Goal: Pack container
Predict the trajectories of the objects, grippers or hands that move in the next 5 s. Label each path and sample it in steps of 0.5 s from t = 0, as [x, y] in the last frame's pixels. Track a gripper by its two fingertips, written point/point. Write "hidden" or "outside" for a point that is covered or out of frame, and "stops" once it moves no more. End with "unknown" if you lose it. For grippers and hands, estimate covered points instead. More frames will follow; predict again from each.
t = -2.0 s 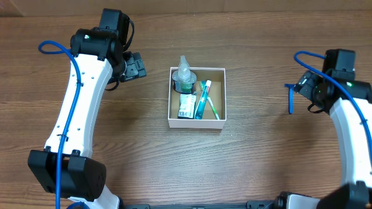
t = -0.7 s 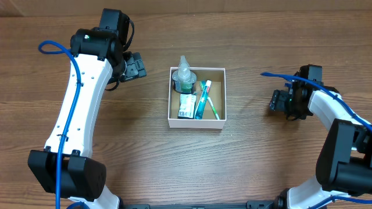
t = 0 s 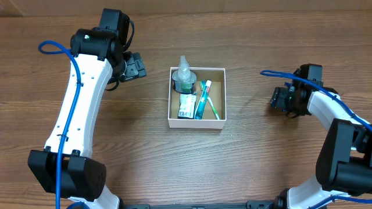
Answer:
blue disposable razor: [288, 98] [285, 96] [285, 96] [284, 96] [260, 91] [230, 87] [212, 88] [203, 98] [198, 104] stops
robot's right gripper: [273, 100]/[290, 105] [278, 93]/[294, 97] [284, 95]/[288, 96] [284, 98]/[286, 99] [258, 87]/[260, 87] [221, 88]/[223, 88] [211, 89]/[213, 89] [205, 90]/[213, 89] [218, 79]/[244, 78] [273, 73]/[305, 82] [273, 73]/[305, 82]

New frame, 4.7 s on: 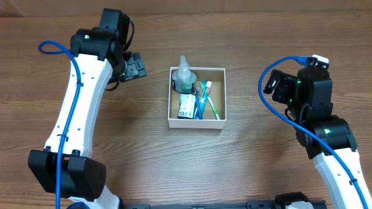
robot's right gripper: [273, 73]/[305, 82] [273, 73]/[305, 82] [273, 73]/[305, 82] [276, 73]/[308, 83] [337, 96]/outside [315, 111]/[355, 113] [296, 109]/[331, 110] [279, 110]/[312, 110] [265, 117]/[296, 114] [262, 119]/[294, 115] [262, 119]/[294, 115]

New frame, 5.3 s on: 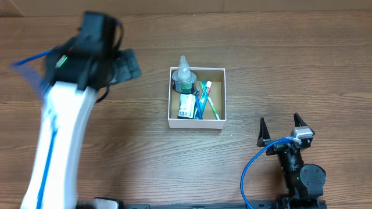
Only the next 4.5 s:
robot's left gripper: [99, 79]/[132, 67] [10, 176]/[52, 170] outside outside/[81, 200] [90, 126]/[127, 133] [115, 121]/[146, 133] [102, 122]/[134, 127] [95, 124]/[126, 124] stops

